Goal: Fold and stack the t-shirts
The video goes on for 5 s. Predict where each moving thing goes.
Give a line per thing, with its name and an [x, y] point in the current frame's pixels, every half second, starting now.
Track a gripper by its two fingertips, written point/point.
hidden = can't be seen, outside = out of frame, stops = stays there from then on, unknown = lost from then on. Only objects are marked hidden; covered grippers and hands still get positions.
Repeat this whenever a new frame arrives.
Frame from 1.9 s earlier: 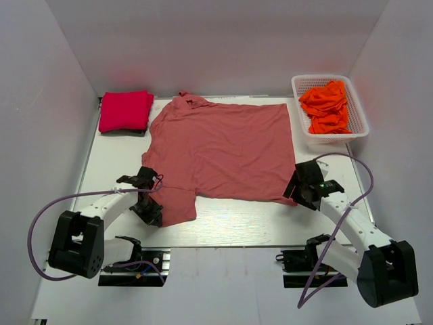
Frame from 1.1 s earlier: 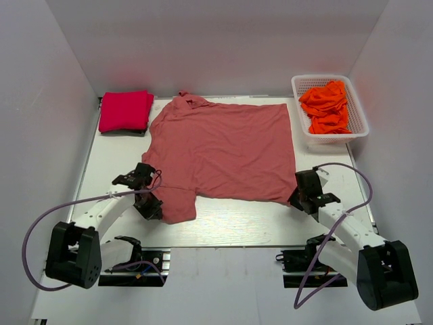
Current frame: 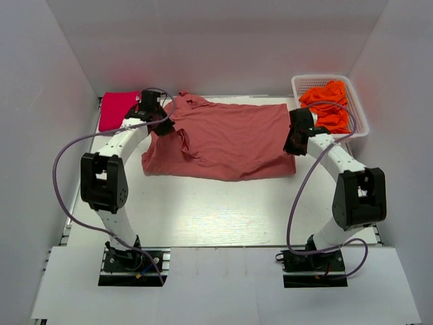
dusty red t-shirt: [219, 142] [219, 138] [219, 136] [219, 135] [219, 135] [218, 140] [210, 173] [211, 178] stops
robot's left gripper: [173, 130]/[173, 130] [170, 122]/[170, 122] [160, 123]/[160, 123] [158, 119]/[168, 111] [154, 124]/[171, 114] [153, 160]/[170, 149] [143, 211]/[159, 196] [160, 180]/[177, 168] [167, 182]/[173, 179] [173, 179]/[173, 179] [182, 171]/[182, 171]
robot's right gripper: [290, 152]/[290, 152] [291, 144]/[291, 144] [293, 146]/[293, 146] [289, 137]/[296, 140] [270, 141]/[290, 146] [264, 157]/[282, 162] [262, 189]/[281, 193] [258, 170]/[276, 170] [260, 170]/[280, 172] [264, 169]/[284, 170] [267, 169]/[287, 171]

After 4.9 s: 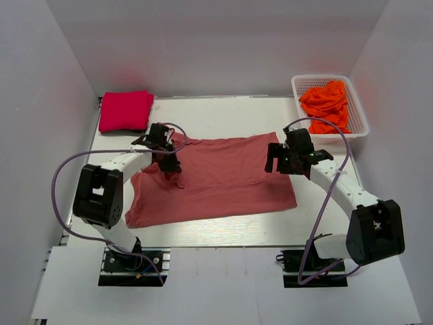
dusty red t-shirt: [211, 178] [212, 178] [212, 177] [212, 177] [212, 177] [212, 177] [211, 177] [211, 178] [213, 181] [216, 185] [215, 188]
robot's left gripper: [181, 170]/[181, 170] [188, 166]/[188, 166] [165, 142]/[185, 136] [154, 125]/[170, 119] [163, 123]/[163, 123] [161, 122]/[161, 122] [159, 124]/[159, 124] [156, 128]/[156, 128] [147, 149]/[147, 149] [148, 190]/[148, 190] [144, 214]/[161, 201]
robot's right gripper: [266, 169]/[286, 170] [266, 170]/[286, 172] [265, 163]/[285, 165] [262, 145]/[282, 146] [262, 136]/[282, 138] [261, 130]/[279, 134] [265, 128]/[274, 130] [273, 132]/[273, 132] [280, 129]/[280, 129] [282, 136]/[282, 136] [278, 154]/[296, 158]

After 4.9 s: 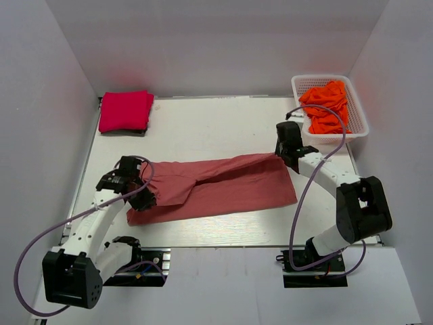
dusty red t-shirt: [215, 188] [215, 188] [213, 180] [209, 169] [203, 162] [196, 162] [193, 162] [193, 162] [192, 162] [192, 162] [190, 153]
robot's left gripper: [150, 207]/[155, 203] [139, 197]/[159, 183] [159, 176]/[176, 164] [201, 112]/[215, 104] [230, 111]/[243, 104] [200, 108]/[215, 99] [180, 103]/[199, 94] [156, 207]/[174, 194] [171, 216]/[174, 212] [172, 218]/[172, 218] [174, 204]/[174, 204]
robot's right gripper: [284, 148]/[284, 148] [281, 155]/[302, 161] [256, 164]/[274, 166] [229, 218]/[243, 213] [232, 223]/[244, 215] [239, 222]/[254, 215] [229, 207]/[245, 201] [218, 214]/[233, 209] [218, 215]/[229, 213] [225, 215]/[225, 215] [217, 196]/[217, 196]

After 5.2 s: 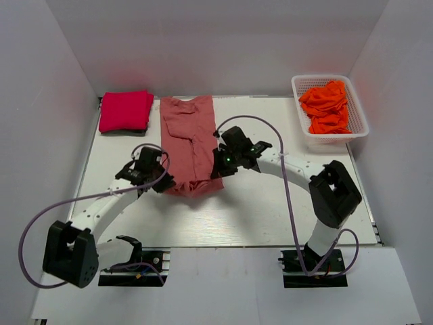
dusty red t-shirt: [189, 146] [188, 140] stops
robot's left gripper: [174, 183]/[174, 183] [168, 154]/[168, 154] [168, 146]/[168, 146] [167, 143]/[167, 143] [150, 129]/[162, 113] [154, 145]/[171, 137] [144, 144]/[162, 138] [140, 146]/[160, 138] [148, 184]/[163, 172] [154, 178]/[167, 167] [161, 172]/[163, 170]
robot's right gripper: [212, 177]/[212, 177] [211, 148]/[211, 148] [212, 144]/[212, 144] [211, 138]/[211, 138] [210, 128]/[225, 125] [216, 155]/[230, 152] [216, 156]/[230, 153] [209, 162]/[225, 161] [205, 165]/[221, 167] [206, 166]/[216, 169] [211, 171]/[212, 172]

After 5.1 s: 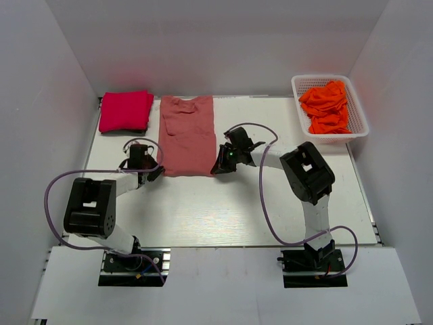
dusty red t-shirt: [187, 137] [191, 157] [199, 160] [196, 158] [197, 153] [199, 144] [199, 143] [201, 156] [207, 184] [207, 192] [207, 192]
robot's left gripper: [163, 171]/[163, 171] [173, 194]/[173, 194] [168, 178]/[168, 178] [163, 151]/[163, 151] [168, 133]/[168, 133] [168, 125]/[181, 112] [180, 121]/[194, 112] [187, 152]/[200, 142] [182, 189]/[198, 182] [160, 184]/[175, 176] [168, 178]/[176, 173]
robot's right gripper: [212, 172]/[212, 172] [227, 187]/[227, 187] [229, 174]/[229, 174] [226, 155]/[226, 155] [226, 142]/[226, 142] [225, 118]/[236, 124] [221, 122]/[234, 123] [209, 161]/[220, 161] [227, 196]/[240, 190] [226, 164]/[242, 160] [225, 165]/[238, 163]

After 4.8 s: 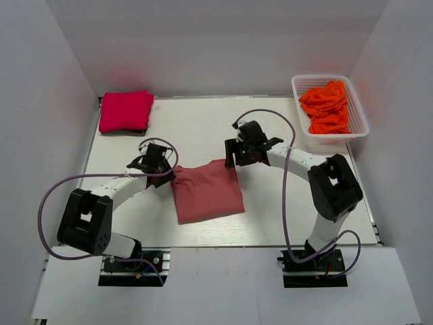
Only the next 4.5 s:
dusty red t-shirt: [207, 192] [207, 192] [205, 184] [202, 180] [197, 170] [194, 163] [194, 163] [194, 160] [189, 154] [170, 130]
robot's left gripper: [165, 181]/[173, 177] [174, 175]/[177, 173] [177, 167]/[177, 167] [167, 158]/[167, 158] [160, 148]/[160, 148] [145, 148]/[159, 133] [163, 178]/[179, 167] [166, 165]/[178, 157] [167, 149]/[167, 149] [155, 113]/[155, 113]
robot's right gripper: [226, 165]/[239, 162] [226, 165]/[236, 164] [231, 163]/[231, 163] [230, 155]/[230, 155] [217, 135]/[217, 135] [210, 130]/[226, 125] [222, 152]/[238, 146] [224, 154]/[240, 148] [229, 156]/[246, 150] [234, 155]/[251, 150]

